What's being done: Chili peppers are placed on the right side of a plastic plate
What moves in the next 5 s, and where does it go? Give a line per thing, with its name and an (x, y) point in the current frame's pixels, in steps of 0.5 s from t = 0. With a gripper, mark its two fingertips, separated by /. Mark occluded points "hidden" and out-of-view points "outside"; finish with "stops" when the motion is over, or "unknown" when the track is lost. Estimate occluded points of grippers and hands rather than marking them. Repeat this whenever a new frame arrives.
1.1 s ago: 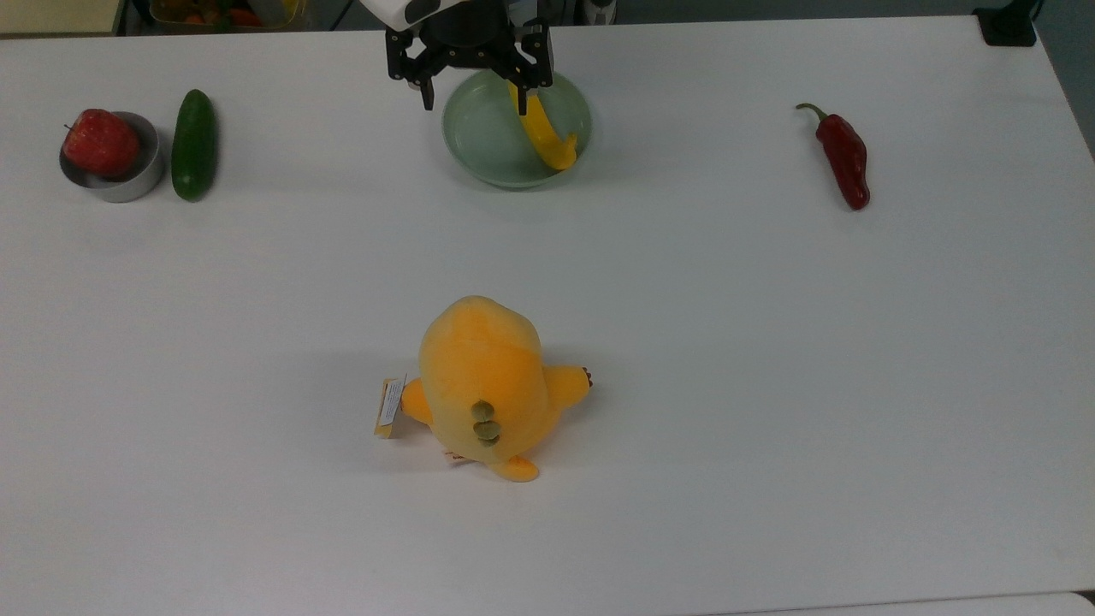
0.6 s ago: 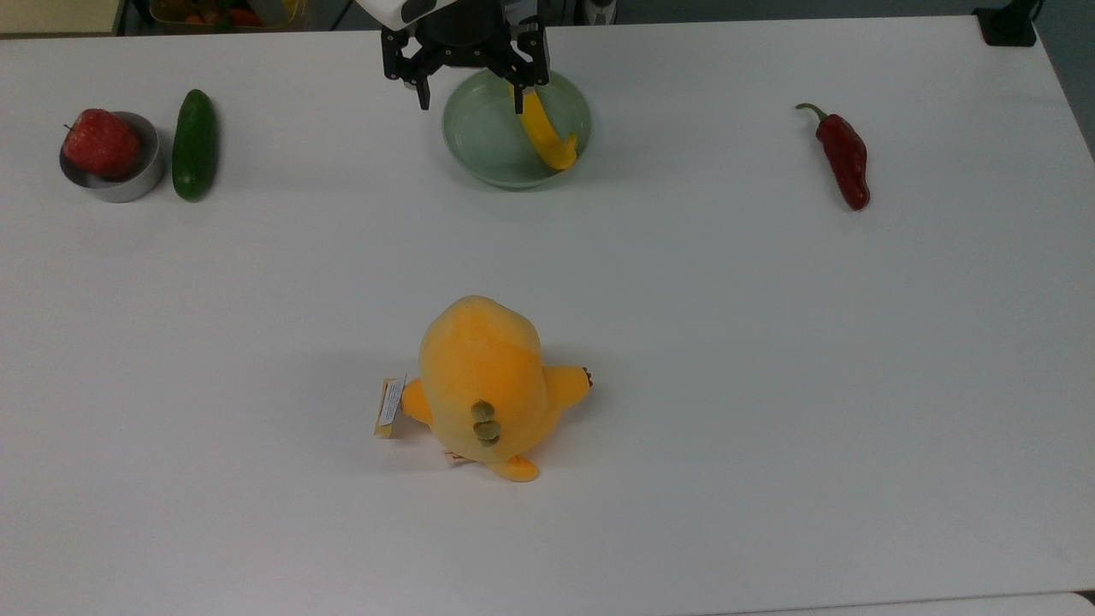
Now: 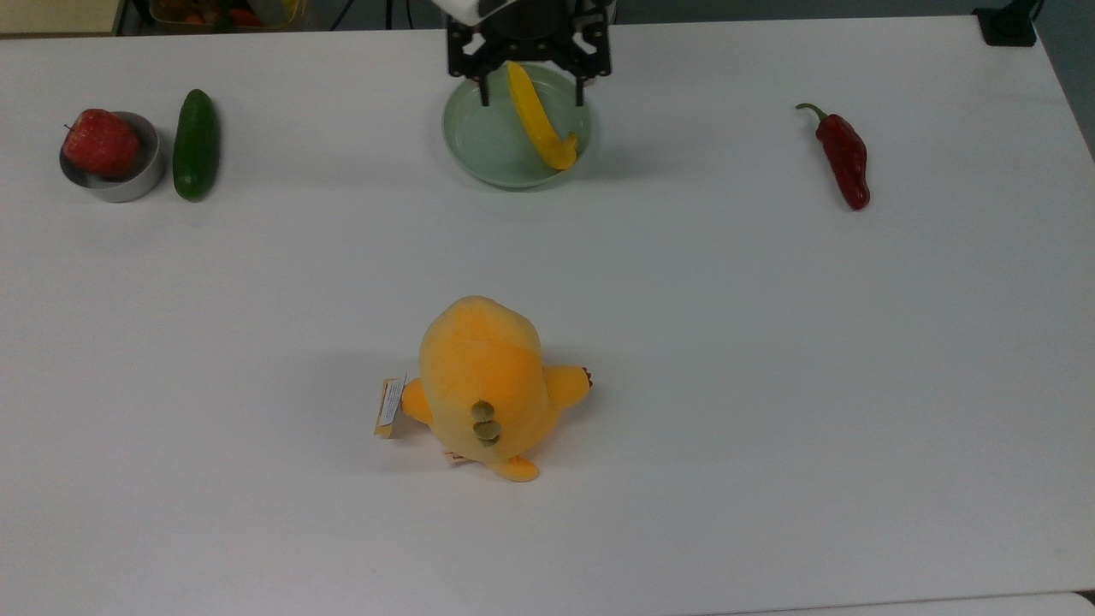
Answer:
red chili pepper: (843, 157) (843, 157) (843, 157) (843, 157) (843, 157) (843, 157) (845, 157) (848, 159) (842, 164) (779, 163) (677, 154)
gripper: (489, 96)/(574, 97) (620, 74)/(703, 73) (714, 68)/(793, 63) (770, 113)/(847, 105) (822, 97)/(894, 87) (830, 113)/(898, 106) (825, 139)/(890, 134) (840, 150)/(867, 148) (833, 154)/(863, 153) (763, 151)/(795, 151) (661, 140)/(694, 141)

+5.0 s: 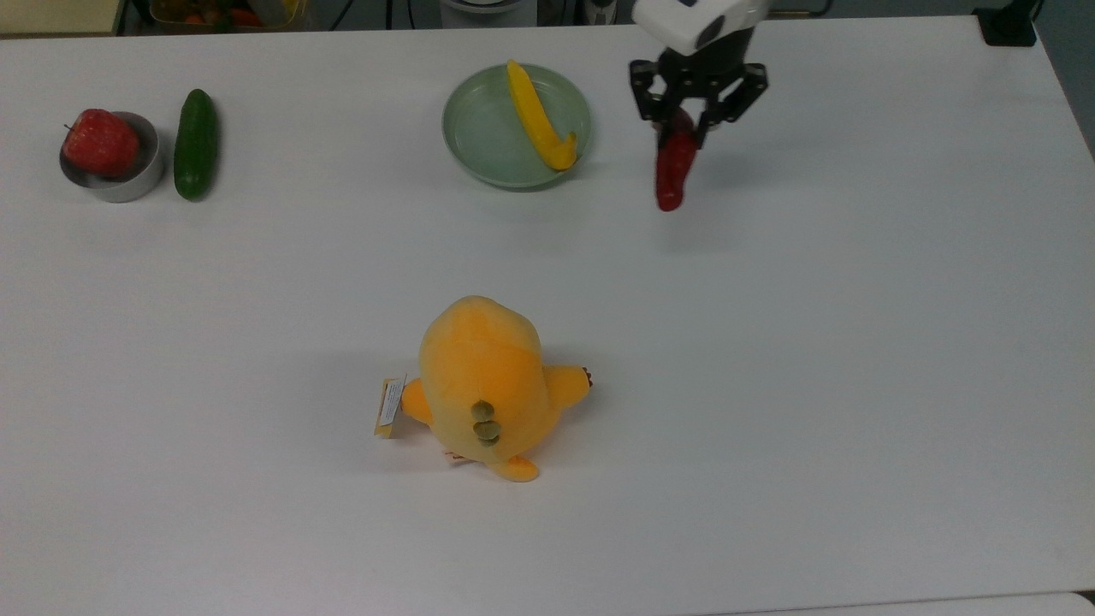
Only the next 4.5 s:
red chili pepper: (676, 154) (550, 132) (462, 120) (428, 125) (421, 137) stops
gripper: (660, 139)/(692, 141) (538, 113)/(570, 115) (452, 101)/(483, 103) (405, 101)/(435, 100) (408, 118)/(437, 116) (401, 128)/(449, 122) (393, 131)/(462, 126) (365, 122)/(444, 135) (408, 114)/(490, 133) (433, 117)/(515, 134)

